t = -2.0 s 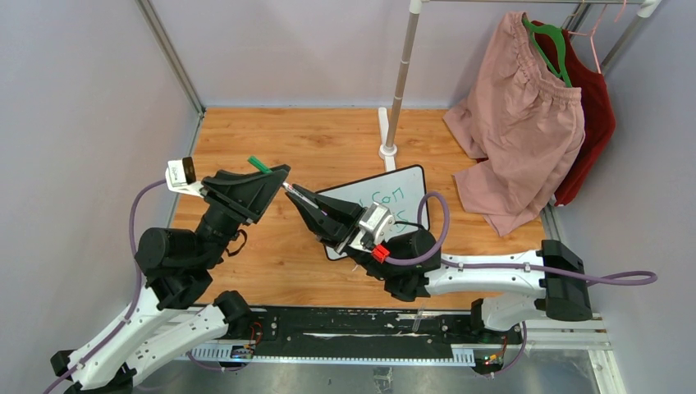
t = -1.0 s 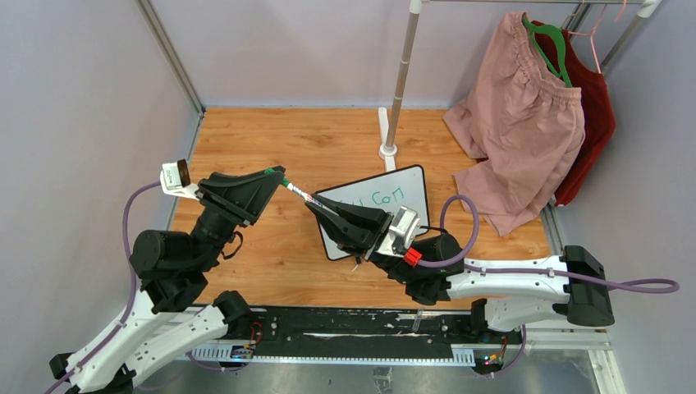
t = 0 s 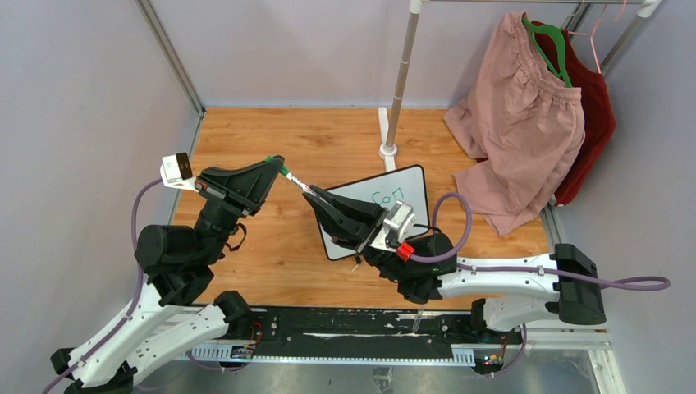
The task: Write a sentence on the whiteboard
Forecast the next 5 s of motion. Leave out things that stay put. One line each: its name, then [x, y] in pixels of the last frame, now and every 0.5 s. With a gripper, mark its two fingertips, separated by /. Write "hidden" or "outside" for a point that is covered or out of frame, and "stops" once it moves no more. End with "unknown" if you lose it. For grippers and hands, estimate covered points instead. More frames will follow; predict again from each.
green marker cap: [277, 165] [274, 160] [273, 172] [275, 179] [279, 185] [287, 194] [288, 196] [291, 195] [295, 194] [326, 200] [366, 208]
white marker pen: [306, 187] [301, 181] [301, 193] [301, 202] [302, 209] [304, 218] [304, 220] [306, 220] [309, 221] [337, 227] [374, 234]
robot's left gripper: [286, 159]/[286, 160] [284, 153]/[283, 153] [278, 163]/[278, 163] [274, 169]/[274, 169] [283, 176]/[283, 176] [295, 186]/[296, 188] [296, 188]/[296, 190] [300, 187]/[300, 189] [304, 188]/[305, 189] [295, 193]/[302, 202] [254, 189]/[274, 200]
robot's right gripper: [304, 191]/[308, 187] [299, 185]/[303, 181] [299, 195]/[303, 190] [306, 221]/[319, 197] [340, 203]/[350, 176] [315, 239]/[323, 213] [302, 230]/[309, 212] [303, 223]/[303, 223] [304, 223]/[304, 222] [302, 224]/[302, 223] [348, 227]/[348, 226]

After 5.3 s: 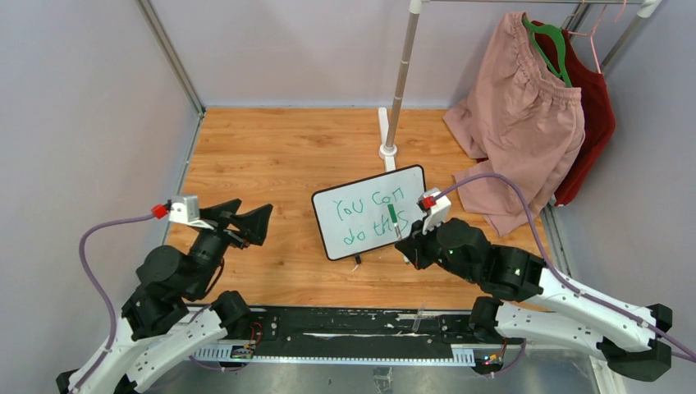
green marker cap: [391, 213] [378, 251] hidden hidden hidden hidden hidden hidden hidden hidden [336, 279]
white marker pen: [399, 239] [391, 272] hidden hidden hidden hidden hidden hidden hidden hidden [359, 282]
robot's left gripper: [241, 199]/[270, 202] [247, 205]/[281, 209] [226, 206]/[262, 206] [220, 208]/[255, 205] [222, 209]/[258, 207] [224, 209]/[260, 207] stops
robot's right gripper: [398, 242]/[399, 242] [405, 278]/[406, 278] [369, 286]/[369, 285] [367, 289]/[367, 288] [363, 287]/[363, 286] [362, 284]/[362, 281] [362, 284]/[362, 279] [362, 285]/[362, 278] [361, 285]/[362, 276] [358, 289]/[361, 273] [356, 269]/[366, 251]

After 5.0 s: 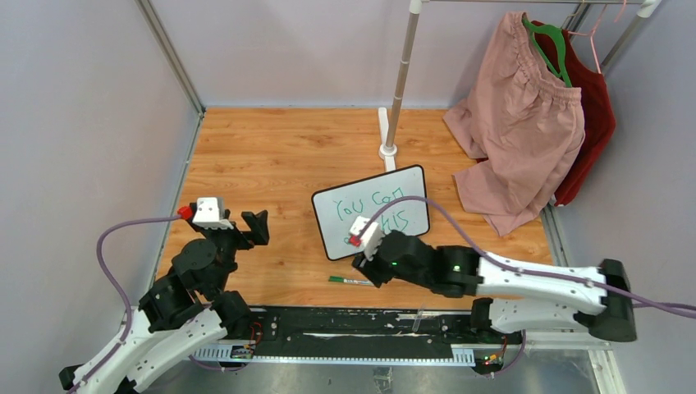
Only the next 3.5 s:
robot's left gripper: [230, 210]/[266, 209] [227, 219]/[258, 201] [217, 215]/[253, 202] [209, 175]/[249, 168] [194, 112]/[240, 109] [188, 105]/[238, 101] [182, 111]/[232, 109] unknown
robot's right gripper: [358, 267]/[368, 249] [410, 208]/[442, 205] [419, 165]/[459, 166] [431, 134]/[471, 139] [499, 89]/[546, 94] [423, 71]/[483, 64] [496, 88]/[552, 95] unknown

